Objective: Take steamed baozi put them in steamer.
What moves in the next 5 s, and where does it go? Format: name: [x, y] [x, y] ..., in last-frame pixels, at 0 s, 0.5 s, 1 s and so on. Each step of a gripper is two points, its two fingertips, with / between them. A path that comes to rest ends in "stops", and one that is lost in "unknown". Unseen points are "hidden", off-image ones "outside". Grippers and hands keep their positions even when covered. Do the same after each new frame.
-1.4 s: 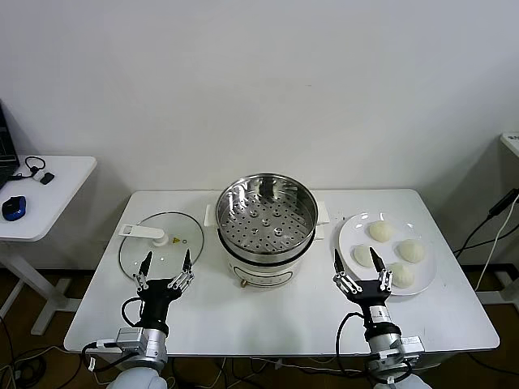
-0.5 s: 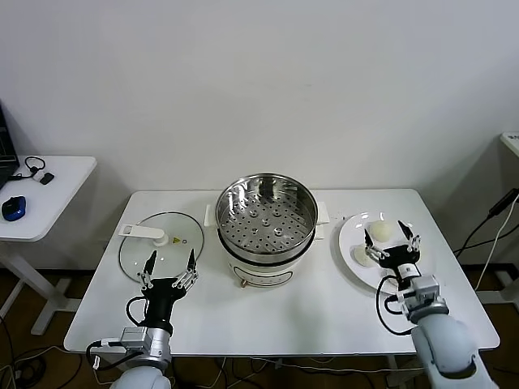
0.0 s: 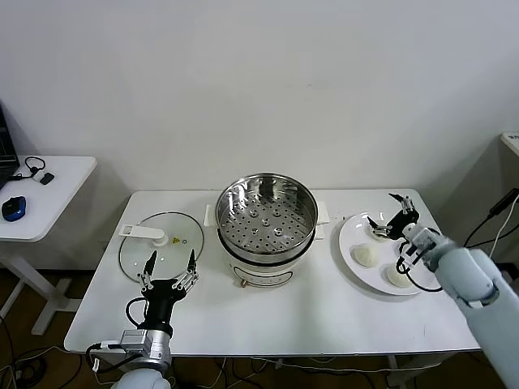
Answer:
white baozi: [380, 231] [380, 231] [380, 231] [380, 231] [380, 231] [380, 231] [380, 231] [380, 230] [373, 211] [349, 190] [306, 185]
robot's left gripper: [154, 249]/[191, 247] [156, 251]/[192, 249] [151, 255]/[186, 252] [147, 258]/[183, 254] stops
robot's right gripper: [382, 194]/[364, 220] [385, 203]/[381, 232] [385, 214]/[391, 241] [377, 208]/[384, 232] [377, 217]/[385, 241] [378, 221]/[385, 244] [378, 221]/[385, 243] [378, 224]/[383, 241] [370, 204]/[378, 221] [331, 180]/[347, 196] [285, 179]/[305, 189]

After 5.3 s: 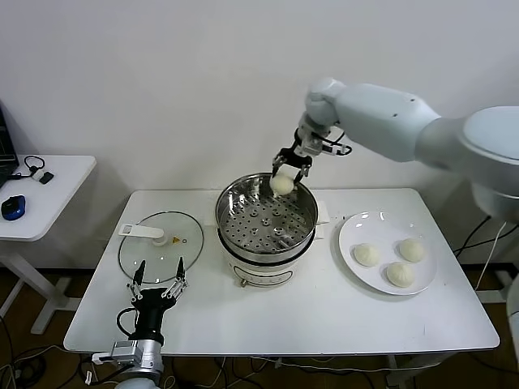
white baozi: [281, 184] [271, 190] [260, 197] stops
robot's right gripper: [264, 182]/[284, 189] [250, 195]/[269, 202] [248, 192]/[269, 202] [253, 184]/[279, 196] [286, 188]/[315, 202] [341, 196]/[358, 222] [367, 226]/[376, 252] [366, 242]/[373, 267] [365, 242]/[371, 267] [362, 244]/[368, 268] [362, 248]/[366, 264]

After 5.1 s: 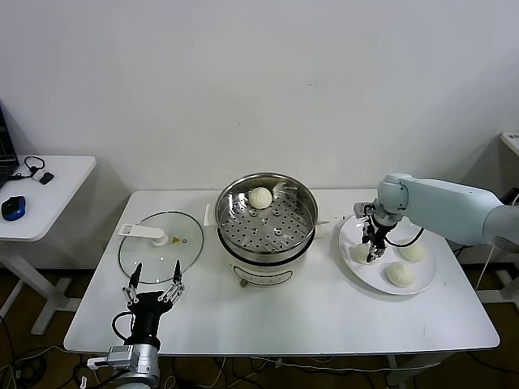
white baozi: [366, 254] [333, 229] [301, 204] [276, 193] [261, 202] [247, 212] [239, 217] stops
robot's left gripper: [139, 261]/[176, 257] [143, 259]/[180, 255] [147, 257]/[184, 254] [146, 256]/[183, 253] [144, 256]/[182, 253] [144, 256]/[181, 253] [143, 256]/[181, 253] [146, 256]/[183, 254] [146, 259]/[184, 258] [147, 262]/[185, 261] [147, 264]/[185, 264]
robot's right gripper: [362, 247]/[366, 263] [347, 216]/[352, 233] [304, 182]/[309, 201] [257, 191]/[262, 209] [241, 206]/[245, 223] [235, 210]/[239, 229] [238, 202]/[243, 227] [282, 189]/[290, 215] [353, 208]/[364, 235] [385, 238]/[398, 266] [389, 253]/[402, 280]

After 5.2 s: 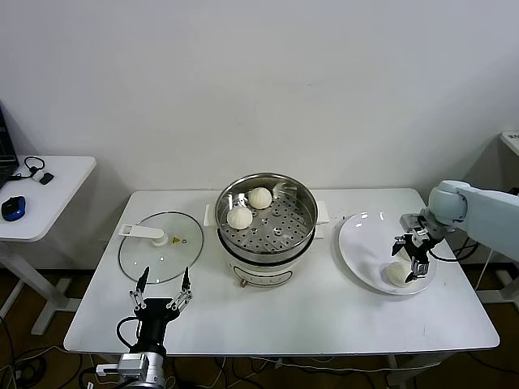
white baozi: [400, 274] [396, 269] [392, 263] [366, 237] [328, 216] [298, 224] [268, 232] [267, 236] stops
robot's right gripper: [391, 258]/[403, 285] [392, 264]/[403, 289] [390, 263]/[398, 283] [358, 227]/[370, 246] [303, 203]/[323, 220] [265, 218]/[289, 228] [253, 233]/[276, 238] [254, 237]/[278, 241] [254, 230]/[285, 237] [304, 194]/[332, 210] [366, 202]/[386, 225]

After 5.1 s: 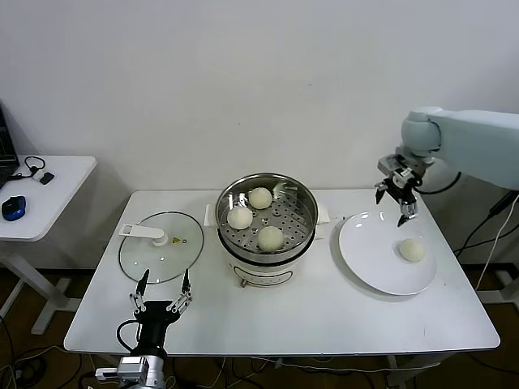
white baozi: [412, 250] [412, 250] [412, 250] [412, 250] [411, 247] [405, 229] [358, 191] [309, 193] [297, 207] [294, 214] [293, 216]
robot's right gripper: [375, 206]/[394, 230] [396, 226]/[412, 250] [405, 238]/[419, 262] [404, 239]/[416, 263] [407, 244]/[415, 260] [400, 224]/[408, 240] [354, 186]/[362, 203] [307, 185]/[311, 203] [293, 200]/[296, 217] [292, 208]/[294, 225] [287, 195]/[290, 221]

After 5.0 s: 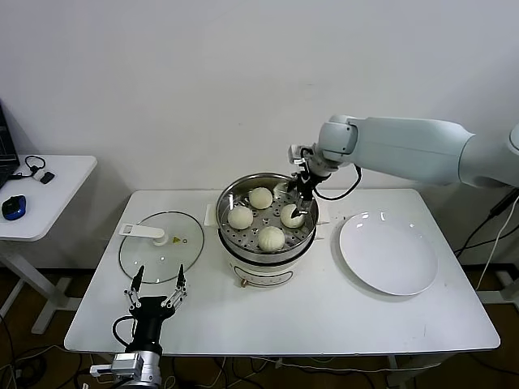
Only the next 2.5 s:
robot's right gripper: [287, 195]/[290, 221] [286, 182]/[281, 210] [300, 171]/[279, 198] [346, 177]/[314, 190] [402, 246]/[366, 246] [414, 254]/[378, 250]

